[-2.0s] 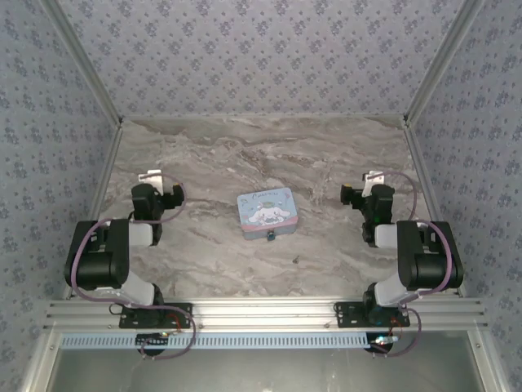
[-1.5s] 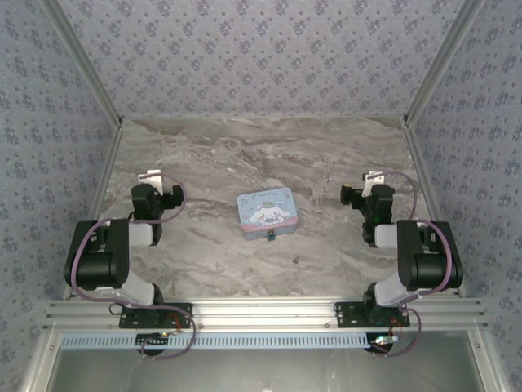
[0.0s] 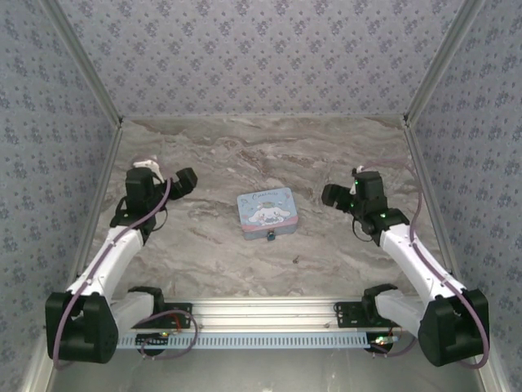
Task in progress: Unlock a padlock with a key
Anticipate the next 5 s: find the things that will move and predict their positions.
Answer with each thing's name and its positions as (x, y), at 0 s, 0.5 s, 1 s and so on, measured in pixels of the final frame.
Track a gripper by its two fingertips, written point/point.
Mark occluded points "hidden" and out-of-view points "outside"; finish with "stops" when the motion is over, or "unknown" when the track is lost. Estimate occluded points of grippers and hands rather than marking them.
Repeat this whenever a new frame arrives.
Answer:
robot's left gripper: (165, 180)/(188, 170) (203, 198)/(225, 190) (208, 200)/(229, 192) (207, 200)/(229, 192) (206, 200)/(228, 191) (206, 200)/(228, 192) (205, 201)/(227, 193) (209, 189)/(228, 179) (237, 193)/(242, 174) (253, 187)/(250, 169) (252, 187)/(249, 172)
robot's right gripper: (329, 189)/(354, 196) (302, 226)/(323, 230) (294, 246)/(309, 248) (293, 257)/(303, 258) (292, 259)/(299, 259) (296, 259)/(298, 259) (296, 257)/(297, 257) (299, 236)/(300, 236) (293, 202)/(294, 202) (261, 176)/(261, 176) (249, 178)/(250, 178)

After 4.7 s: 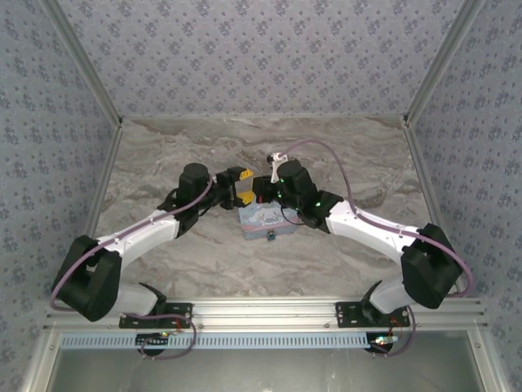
small metal key: hidden hidden hidden hidden hidden (253, 188) (253, 168) (254, 157) stops
robot's left gripper: (253, 187)/(250, 170) (251, 187)/(248, 174) (249, 185)/(248, 178) (249, 184)/(248, 179) (248, 184)/(248, 181) (248, 181)/(248, 181) (246, 150)/(246, 150) (249, 143)/(249, 143) stops
robot's right gripper: (253, 178)/(254, 178) (249, 179)/(249, 179) (249, 182)/(249, 181) (250, 183)/(251, 183) (251, 183)/(251, 183) (254, 184)/(256, 184) (266, 179)/(276, 182) (260, 163)/(266, 160) (256, 158)/(259, 157) (254, 156)/(255, 155) (254, 155)/(254, 155)

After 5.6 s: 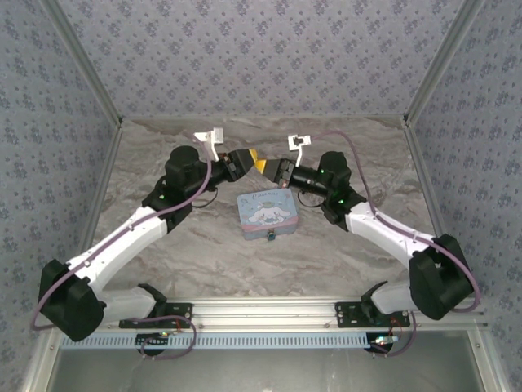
small metal key: (255, 161) (280, 185) hidden hidden hidden hidden hidden hidden (288, 203) hidden hidden
small teal padlock: (271, 235) (271, 235) (271, 235) (271, 235) (271, 235) (268, 234) (260, 229) (255, 225) stops
light blue cartoon tin box: (268, 213) (268, 213) (268, 213) (268, 213) (268, 213) (266, 212) (262, 208) stops
robot's left gripper: (245, 150)/(252, 148) (221, 162)/(247, 163) (233, 182)/(257, 184) (263, 205)/(285, 206) (255, 203)/(278, 205) (252, 211)/(275, 211) (243, 197)/(266, 195) (236, 192)/(260, 192) (222, 210)/(244, 213) (233, 220)/(250, 222) (239, 223)/(254, 227)
robot's right gripper: (257, 160)/(257, 160) (285, 187)/(285, 187) (297, 203)/(298, 203) (313, 213)/(314, 213) (314, 213)/(315, 213) (313, 216)/(314, 216) (313, 216)/(314, 216) (303, 212)/(304, 212) (283, 205)/(283, 205) (283, 209)/(283, 210) (282, 210)/(282, 210)

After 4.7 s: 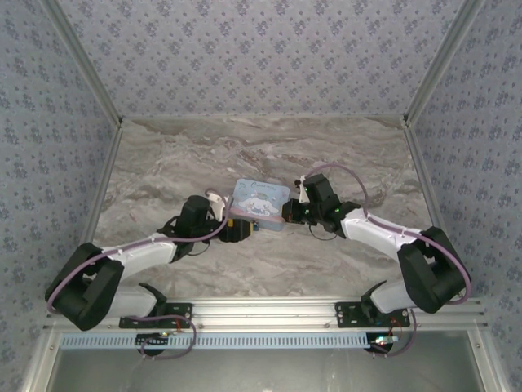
light blue cartoon tin box: (260, 205) (260, 205) (261, 204) (265, 200) (268, 200) (270, 199) (270, 199) (270, 200) (271, 201) (272, 203) (269, 205)
robot's left gripper: (236, 220)/(251, 223) (243, 226)/(257, 230) (246, 222)/(259, 226) (255, 217)/(264, 220) (258, 216)/(265, 217) (259, 216)/(264, 216) (260, 216)/(264, 216) (261, 217)/(265, 217) (260, 218)/(265, 218) stops
robot's right gripper: (282, 210)/(283, 210) (281, 210)/(281, 210) (278, 210)/(279, 210) (277, 209)/(278, 209) (276, 209)/(277, 209) (279, 211)/(279, 211) (297, 210)/(297, 210) (306, 214)/(306, 214) (302, 219)/(302, 219) (291, 232)/(292, 232) (288, 228)/(289, 228)

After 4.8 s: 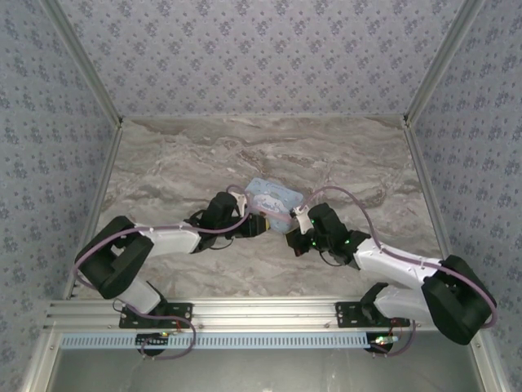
small metal key: hidden hidden (283, 221) (278, 223) (272, 225) (270, 224) (269, 223) (269, 223) (269, 222) stops
light blue cartoon tin box: (273, 205) (263, 204) (257, 203) stops
robot's right gripper: (286, 234)/(286, 234) (289, 224)/(289, 224) (285, 227)/(285, 227) (277, 231)/(278, 230) (273, 229)/(274, 229) (270, 227)/(270, 227) (269, 227)/(270, 227) (269, 227)/(269, 226) (270, 226)/(270, 225) (269, 224)/(270, 224) (269, 221)/(269, 221)

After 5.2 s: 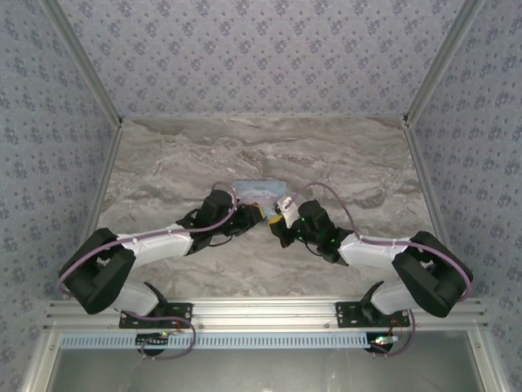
small metal key: (270, 217) (271, 216) (272, 219) (271, 232) (268, 234) (266, 233) (263, 232) (263, 232) (263, 232) hidden hidden
robot's left gripper: (259, 215)/(263, 212) (260, 214)/(264, 211) (260, 219)/(269, 213) (244, 225)/(256, 218) (233, 236)/(241, 228) (243, 233)/(248, 226) (249, 233)/(253, 226) (257, 227)/(260, 221) stops
robot's right gripper: (268, 221)/(269, 220) (268, 219)/(268, 219) (271, 223)/(271, 223) (271, 231)/(271, 231) (268, 233)/(269, 233) (267, 233)/(267, 233) stops

